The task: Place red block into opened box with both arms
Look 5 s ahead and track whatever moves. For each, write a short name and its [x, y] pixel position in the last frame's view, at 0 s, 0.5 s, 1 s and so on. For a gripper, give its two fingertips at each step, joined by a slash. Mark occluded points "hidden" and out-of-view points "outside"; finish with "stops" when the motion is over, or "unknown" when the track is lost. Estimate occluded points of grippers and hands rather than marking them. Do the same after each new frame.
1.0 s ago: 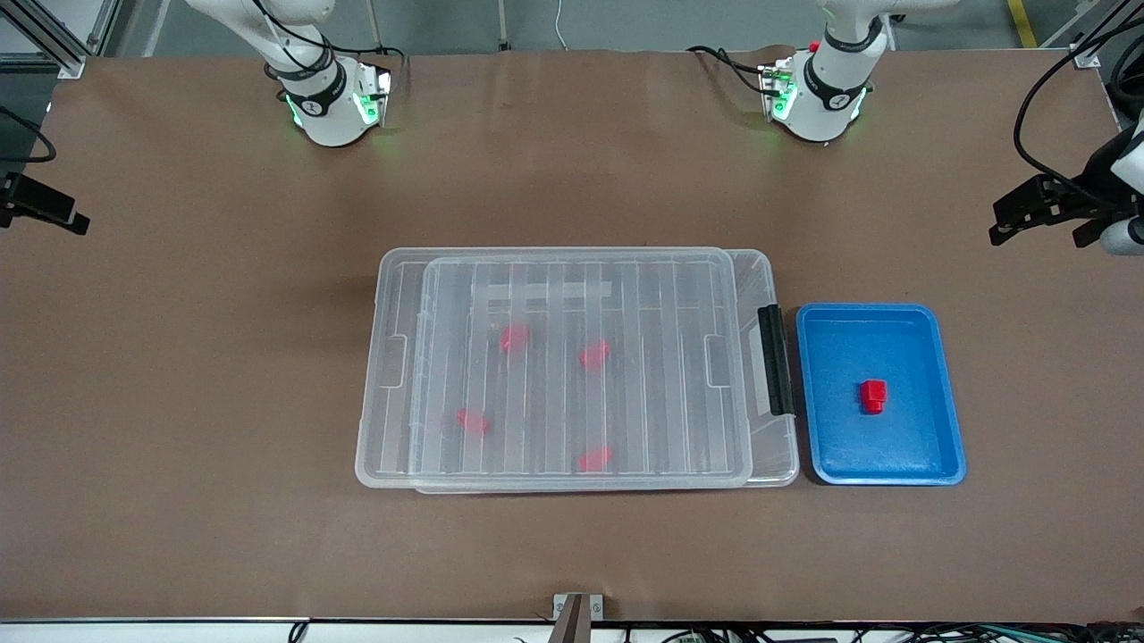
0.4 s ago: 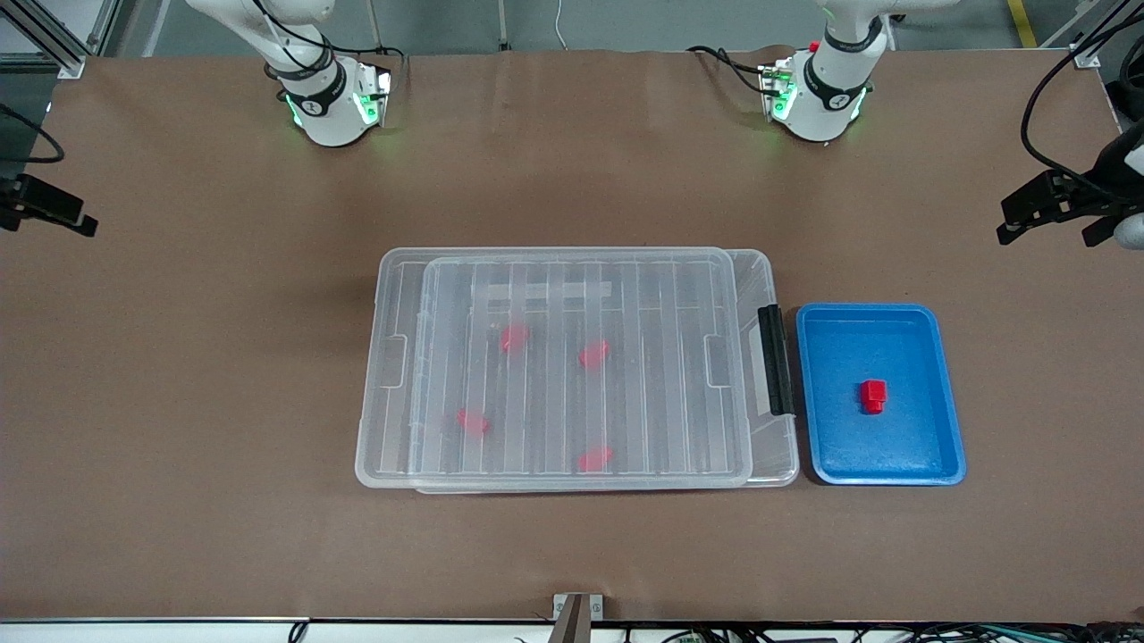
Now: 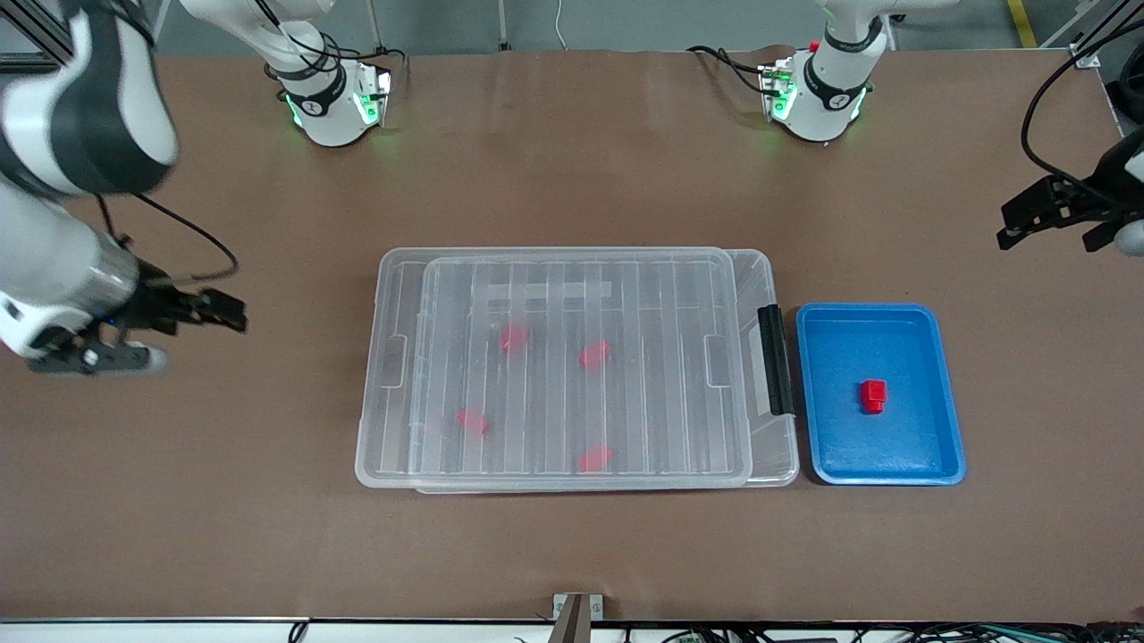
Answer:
red block: [872, 397] [872, 397] [872, 397] [872, 397] [872, 398] [875, 400] [893, 412] [870, 398] [817, 380] hidden hidden
clear plastic lid: [554, 368] [554, 368] [554, 368] [552, 368] [536, 368] [487, 370] [439, 370] stops
robot's left gripper: [1003, 244]/[1081, 246] [959, 306]/[1029, 307] [917, 362]/[976, 363] [871, 393]/[922, 393] [845, 390]/[891, 391] [851, 392]/[880, 392] [879, 407]/[898, 407] [868, 389]/[890, 390] [747, 361]/[769, 362] [686, 371]/[705, 371] [667, 383]/[685, 383]
robot's right gripper: [178, 328]/[242, 325] [311, 377]/[368, 378] [318, 402]/[374, 403] [318, 408]/[374, 406] [300, 414]/[357, 408] [245, 421]/[302, 412] [195, 420]/[255, 410] [186, 421]/[246, 410] [154, 397]/[219, 396] [33, 264]/[105, 279] [5, 224]/[75, 235]

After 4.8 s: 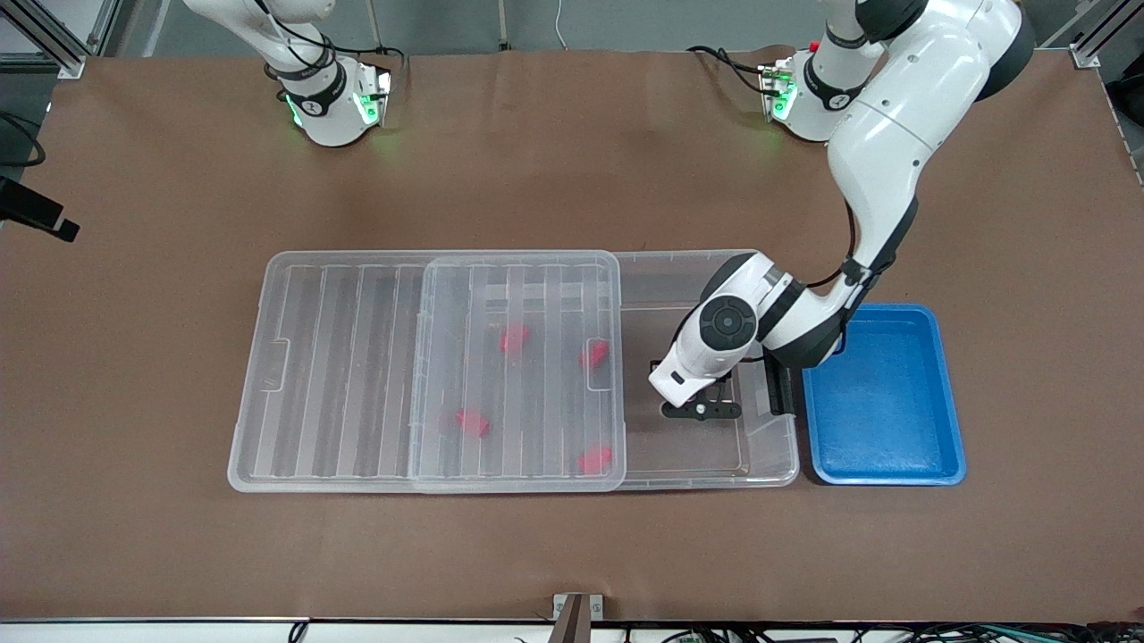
clear plastic lid: [431, 370] [431, 370] [431, 370] [431, 370] [431, 370] [435, 369] [455, 368] [492, 368] [536, 368] [564, 368] [565, 368]
robot's left gripper: [672, 379]/[690, 379] [665, 389]/[695, 390] [668, 389]/[722, 389] [744, 353]/[807, 357] [893, 301]/[970, 300] [933, 270]/[1005, 267] [946, 279]/[1017, 277] [949, 286]/[1020, 285] [961, 290]/[1029, 277] [974, 283]/[1047, 270] [971, 271]/[1045, 259]
robot's right gripper: [2, 222]/[73, 235] [8, 223]/[78, 232] [5, 224]/[76, 230] [67, 318]/[99, 313] [174, 382]/[175, 381] [222, 383]/[222, 383] [259, 382]/[259, 382] [322, 374]/[322, 374] [359, 368]/[360, 368] [375, 370]/[375, 370] [275, 370]/[310, 372]

